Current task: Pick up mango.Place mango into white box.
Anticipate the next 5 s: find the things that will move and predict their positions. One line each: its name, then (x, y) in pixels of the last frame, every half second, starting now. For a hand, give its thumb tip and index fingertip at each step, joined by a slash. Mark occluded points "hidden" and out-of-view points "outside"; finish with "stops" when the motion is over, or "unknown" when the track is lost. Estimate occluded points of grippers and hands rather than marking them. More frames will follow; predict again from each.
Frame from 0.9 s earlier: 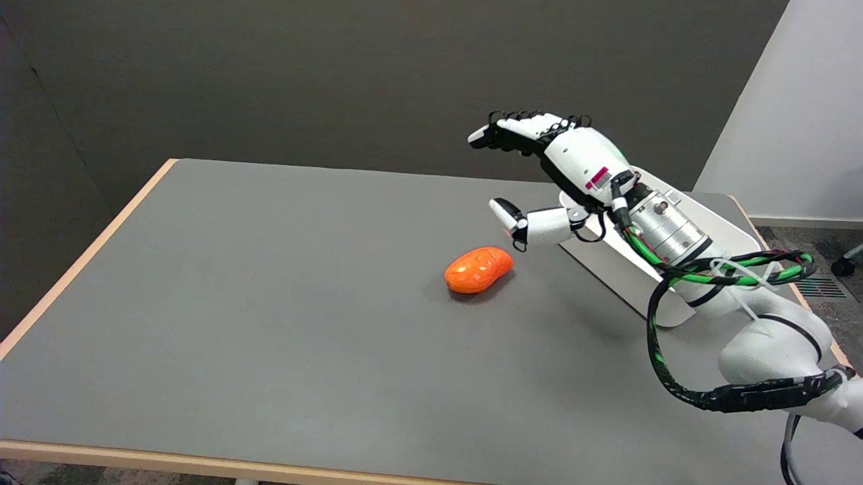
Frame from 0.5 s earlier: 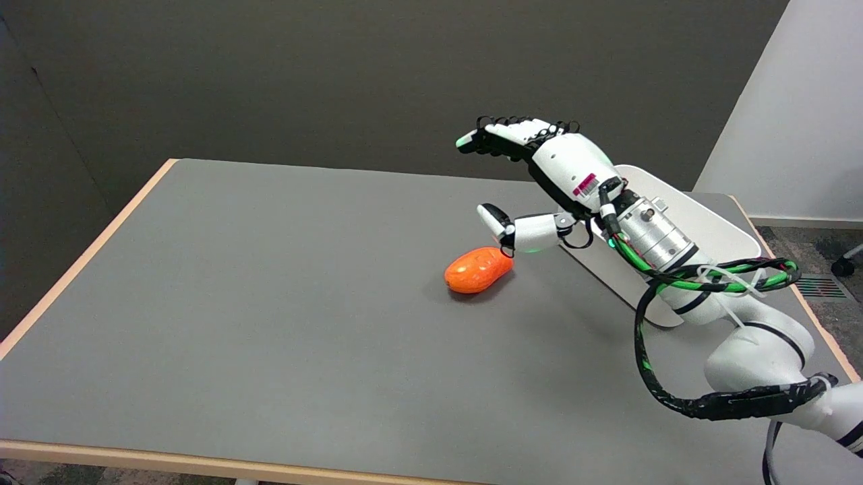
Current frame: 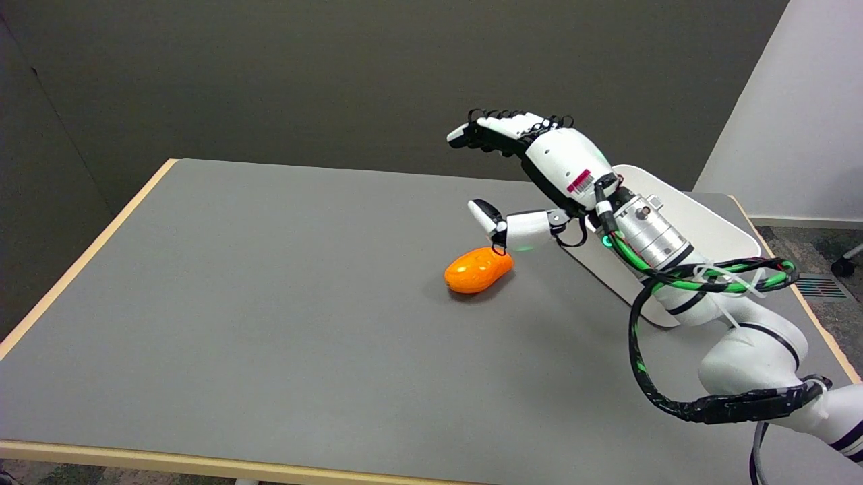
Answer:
white five-fingered robot hand: (469, 202)/(448, 139) (464, 210)/(442, 149) (456, 234)/(430, 176) (458, 279)/(427, 221) (492, 280)/(467, 228) (486, 279)/(457, 227) (480, 277)/(447, 225) (478, 278)/(443, 226) (484, 278)/(452, 216) (493, 280)/(464, 216) (491, 292)/(460, 227)

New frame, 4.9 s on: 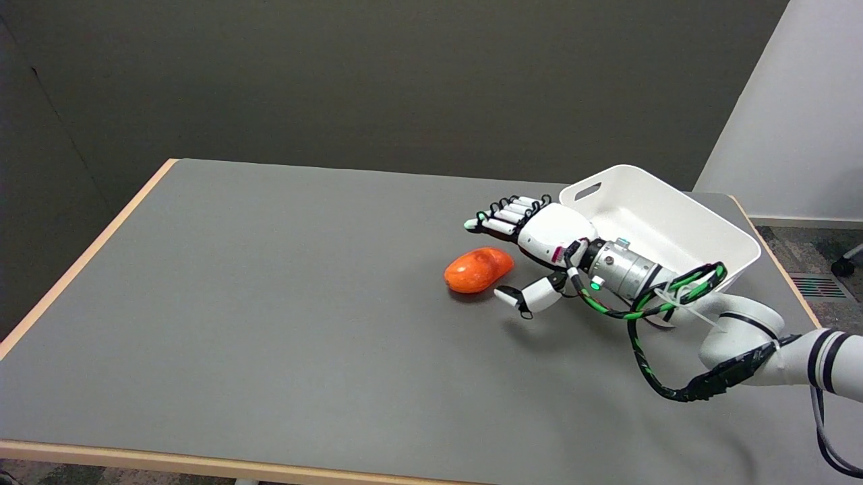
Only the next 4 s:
orange mango: (479, 269) (479, 269) (477, 267) (476, 264) (474, 265) (473, 262) (473, 247) (472, 231) (472, 218)
white five-fingered robot hand: (495, 290)/(465, 225) (475, 299)/(440, 236) (480, 292)/(446, 234) (485, 284)/(453, 233) (488, 281)/(455, 239) (489, 276)/(457, 241) (486, 264)/(463, 225) (483, 251)/(470, 209) (480, 241)/(475, 197)

